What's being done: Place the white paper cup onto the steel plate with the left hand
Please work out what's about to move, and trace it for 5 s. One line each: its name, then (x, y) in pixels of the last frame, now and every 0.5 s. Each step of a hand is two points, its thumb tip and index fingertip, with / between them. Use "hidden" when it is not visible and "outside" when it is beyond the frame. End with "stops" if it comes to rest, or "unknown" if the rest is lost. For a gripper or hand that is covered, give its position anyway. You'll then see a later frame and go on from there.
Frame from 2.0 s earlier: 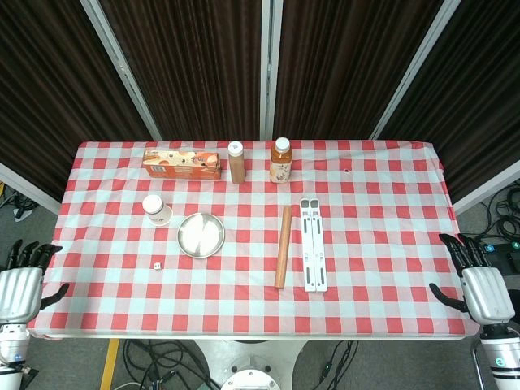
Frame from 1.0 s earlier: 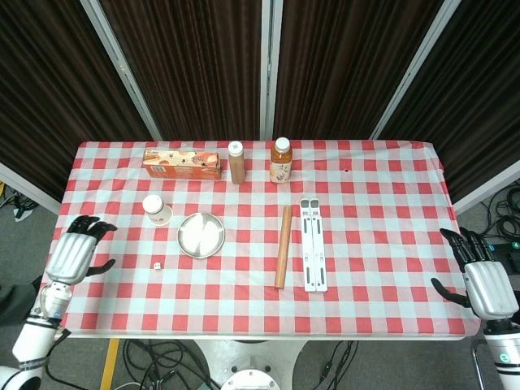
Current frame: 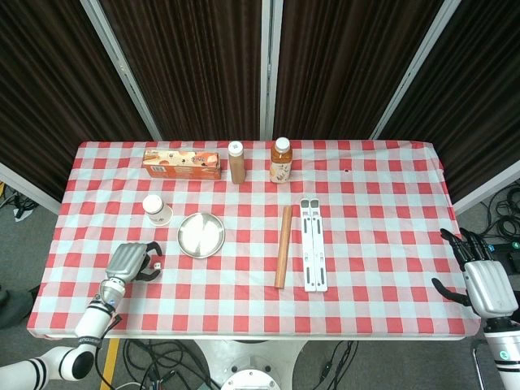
white paper cup: (157, 210) (157, 210) (157, 210) (157, 210) (157, 210) (157, 210) (157, 210) (157, 210) (158, 210) (174, 212) (201, 221)
small white die: (158, 266) (158, 266) (161, 264) (192, 241) (197, 233) (197, 225) (197, 225) (197, 225) (197, 225) (197, 225) hidden
left robot hand: (158, 271)/(161, 254) (157, 271)/(159, 260) (160, 269)/(162, 260) (190, 247)/(193, 236) (193, 240)/(195, 223) (154, 227)/(152, 199) (155, 223)/(146, 193) (163, 218)/(155, 192) (162, 216)/(155, 195) (177, 217)/(173, 196) (203, 228)/(202, 206)

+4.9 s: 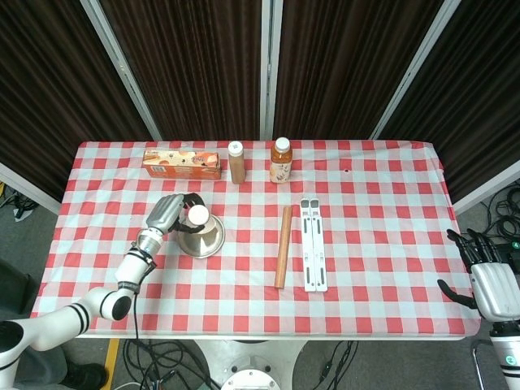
white paper cup: (201, 219) (198, 226) (199, 230) (201, 236) (200, 234) (199, 230) (199, 232) (197, 227) (199, 230) (174, 206) (159, 202)
left robot hand: (203, 227)/(203, 205) (201, 232)/(200, 210) (202, 236)/(202, 214) (203, 244)/(205, 221) (203, 241)/(204, 219) (202, 237)/(203, 215) (202, 239)/(203, 217) (200, 233)/(200, 212) (202, 236)/(202, 215) (177, 212)/(173, 191) (159, 208)/(153, 179)

